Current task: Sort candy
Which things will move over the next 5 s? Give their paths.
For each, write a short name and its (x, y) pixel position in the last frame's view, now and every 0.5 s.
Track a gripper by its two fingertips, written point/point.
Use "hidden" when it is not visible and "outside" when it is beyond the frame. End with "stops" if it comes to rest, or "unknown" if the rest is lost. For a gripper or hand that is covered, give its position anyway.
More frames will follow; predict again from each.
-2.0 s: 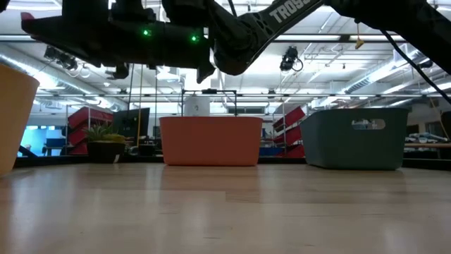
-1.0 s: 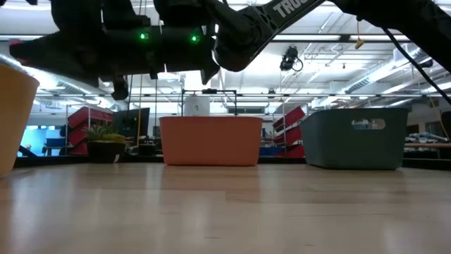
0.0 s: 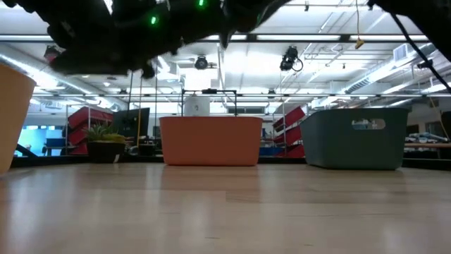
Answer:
pink wrapped candy: (52, 56) hidden hidden hidden (124, 17) hidden hidden hidden hidden hidden hidden
robot's left gripper: (84, 8)/outside (89, 15)/(84, 6) (109, 19)/(99, 4) (124, 31)/(117, 20) (129, 28)/(123, 15) (131, 22)/(127, 10) (129, 20)/(129, 18) (131, 15)/(131, 13) (113, 1)/outside outside outside
robot's right gripper: (56, 68)/(59, 69) (125, 53)/(127, 52) (130, 38)/(131, 37) (139, 32)/(139, 30) (129, 21)/(130, 19) (130, 21)/(130, 20) (131, 22)/(132, 19) (133, 23)/(139, 12) (160, 29)/(165, 15) (166, 36)/(172, 22) (161, 42)/(168, 29)

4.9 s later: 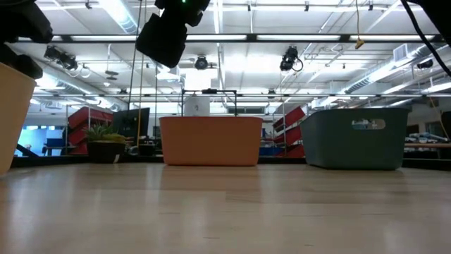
yellow plastic bin: (7, 118) (7, 118) (7, 118) (7, 118) (7, 118) (7, 118) (8, 118) (11, 118) (19, 118) (26, 119) (28, 119)
robot's left gripper: outside outside outside outside outside outside (4, 81)/(4, 81) (9, 98)/(9, 98) (37, 101)/(37, 101) (61, 99)/(61, 99) (43, 66)/(43, 66)
robot's right gripper: (161, 41)/(168, 28) (160, 42)/(166, 29) (159, 42)/(166, 29) (159, 42)/(166, 29) (168, 38)/(175, 26) (201, 11)/(207, 2) (218, 17)/(223, 15) (228, 19)/(230, 18) stops

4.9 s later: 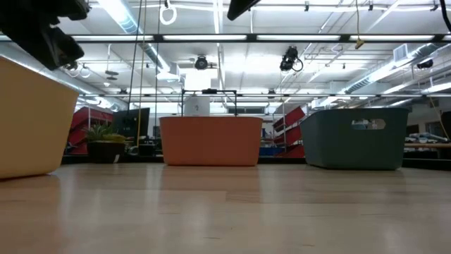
yellow plastic bin: (28, 119) (28, 119) (30, 118) (33, 118) (39, 117) (47, 115) (53, 116) stops
robot's left gripper: (58, 72)/(58, 72) (43, 88)/(43, 88) (65, 107)/(65, 107) (79, 109)/(79, 109) (95, 108)/(95, 108) (115, 105)/(115, 105) (133, 106)/(133, 106) (119, 73)/(119, 73) outside (26, 73)/(26, 73) (52, 93)/(52, 93)
robot's right gripper: (230, 19)/(230, 19) (234, 28)/(234, 28) (237, 35)/(237, 35) (237, 35)/(237, 35) (237, 35)/(237, 35) (238, 34)/(238, 34) (240, 35)/(240, 35) (244, 38)/(244, 38) stops

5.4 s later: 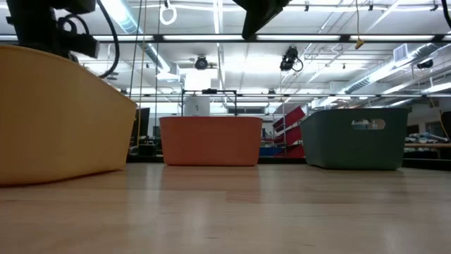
robot's left gripper: (58, 108)/(58, 108) (69, 113)/(69, 113) (72, 113)/(72, 113) (77, 113)/(77, 113) (85, 101)/(85, 101) (90, 89)/(90, 89) (105, 66)/(105, 66) (108, 64)/(108, 64) stops
robot's right gripper: (245, 39)/(245, 39) (245, 39)/(245, 39) (245, 39)/(245, 39) (245, 39)/(245, 39) (244, 68)/(244, 68) (227, 87)/(227, 87) (242, 122)/(242, 122) (238, 122)/(238, 122) (231, 117)/(231, 117) (221, 109)/(221, 109) (223, 112)/(223, 112)

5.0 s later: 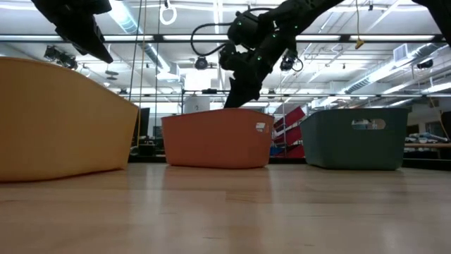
orange plastic bin: (218, 139) (218, 138) (218, 137) (217, 137) (216, 136) (216, 136) (222, 136) (232, 135) (236, 132) (240, 130) (243, 128)
robot's right gripper: (223, 112)/(223, 112) (221, 123)/(221, 123) (206, 112)/(206, 112) (198, 104)/(198, 104) (225, 105)/(225, 105) (228, 105)/(228, 105) (246, 116)/(246, 116) (244, 110)/(244, 110) (237, 99)/(237, 99) (241, 92)/(241, 92) (243, 82)/(243, 82)

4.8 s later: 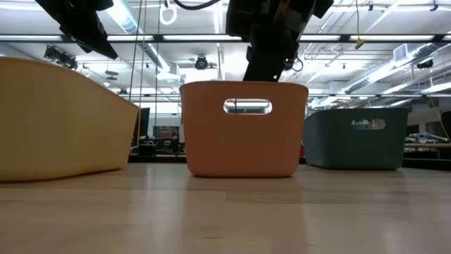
orange plastic bin: (243, 128) (243, 126) (244, 126) (244, 126) (244, 126) (240, 126) (230, 126) (230, 126) (207, 126) (196, 125) (190, 125)
robot's left gripper: (116, 58)/(116, 58) (116, 58)/(116, 58) (116, 57)/(116, 57) (123, 46)/(123, 45) (125, 41)/(125, 41) (128, 37)/(128, 37) stops
robot's right gripper: (245, 87)/(245, 87) (240, 73)/(240, 73) (249, 41)/(249, 41) (281, 92)/(281, 92) (301, 128)/(301, 128) (288, 142)/(288, 142) (272, 137)/(272, 137) (269, 136)/(269, 136) (250, 151)/(250, 151) (239, 144)/(239, 144) (255, 149)/(255, 149)

